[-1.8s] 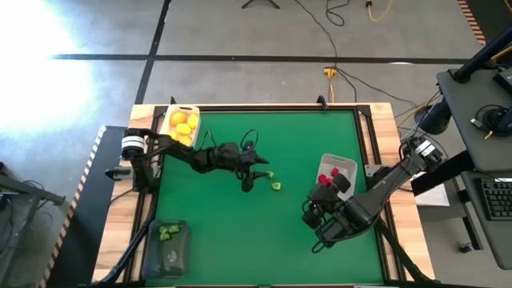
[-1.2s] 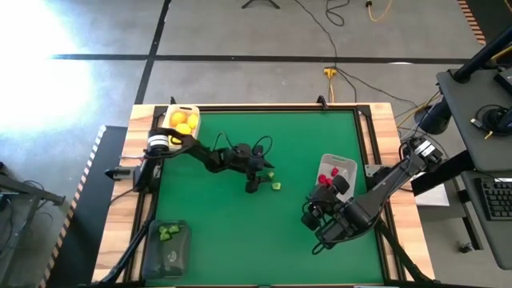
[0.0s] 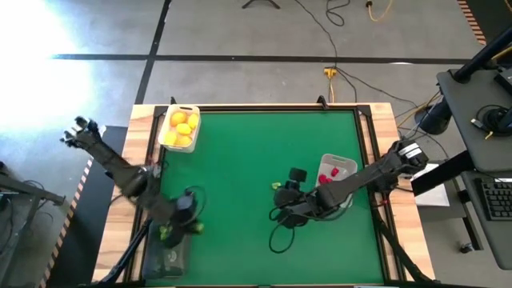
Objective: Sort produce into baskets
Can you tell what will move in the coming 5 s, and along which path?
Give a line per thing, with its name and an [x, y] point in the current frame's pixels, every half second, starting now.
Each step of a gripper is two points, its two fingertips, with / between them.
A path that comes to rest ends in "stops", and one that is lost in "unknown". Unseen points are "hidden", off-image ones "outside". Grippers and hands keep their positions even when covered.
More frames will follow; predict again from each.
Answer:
small green pepper piece: [198, 228] hidden hidden hidden hidden [169, 242] stops
light green pepper piece: [276, 186] [276, 186] [276, 186] [276, 186] hidden hidden [262, 189] [262, 188] [262, 188] [262, 188] [254, 198]
robot's left gripper: [205, 226]/[204, 230] [180, 248]/[180, 253] [172, 239]/[173, 245] [166, 247]/[167, 257] [206, 214]/[208, 223] [233, 195]/[235, 206] [245, 183]/[248, 195] [258, 184]/[261, 196] [266, 184]/[269, 195] [260, 184]/[263, 194] [262, 189]/[263, 193]
robot's right gripper: [277, 193]/[278, 187] [277, 200]/[277, 197] [277, 202]/[278, 198] [279, 199]/[280, 195] [281, 182]/[282, 180] [277, 190]/[278, 187] [262, 196]/[262, 194] [274, 210]/[275, 208] [279, 221]/[279, 218] stops

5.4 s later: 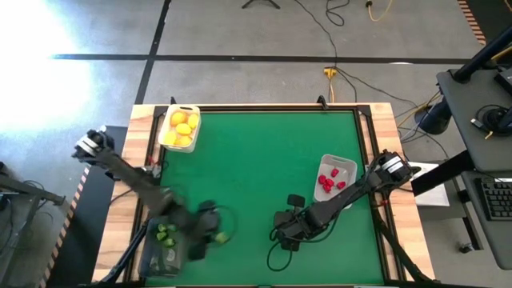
light green pepper piece: [221, 238] [170, 250] hidden hidden [162, 248] stops
translucent basket with red berries: [335, 181] [335, 181] [335, 181] [335, 181] [334, 181] [330, 184] [322, 188] [329, 182] [333, 179] stops
robot's left gripper: [225, 234]/[224, 238] [166, 252]/[167, 256] [158, 247]/[162, 256] [196, 211]/[201, 225] [206, 181]/[212, 192] [207, 181]/[213, 192] [211, 171]/[218, 181] [213, 164]/[218, 173] [207, 164]/[209, 168] [216, 177]/[217, 180] [216, 198]/[216, 200]
robot's right gripper: [283, 223]/[283, 221] [278, 220]/[278, 217] [283, 211]/[284, 209] [316, 191]/[318, 189] [328, 176]/[329, 176] [313, 180]/[313, 180] [302, 180]/[302, 180] [342, 171]/[342, 171] [304, 174]/[304, 174] [278, 191]/[278, 191] [277, 193]/[277, 192]

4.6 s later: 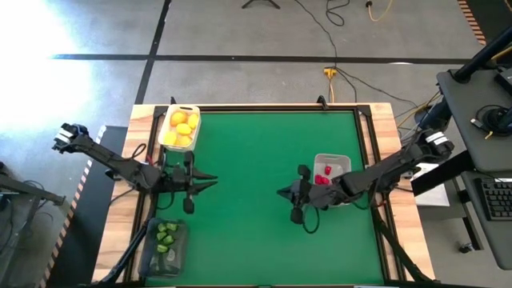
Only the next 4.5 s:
robot's left gripper: [217, 178]/[217, 181] [218, 195]/[218, 197] [219, 164]/[219, 167] [211, 170]/[211, 173] [205, 167]/[205, 169] stops
robot's right gripper: [277, 192]/[277, 192] [282, 187]/[282, 187] [309, 172]/[309, 172] [319, 179]/[318, 179] [324, 176]/[324, 176] stops

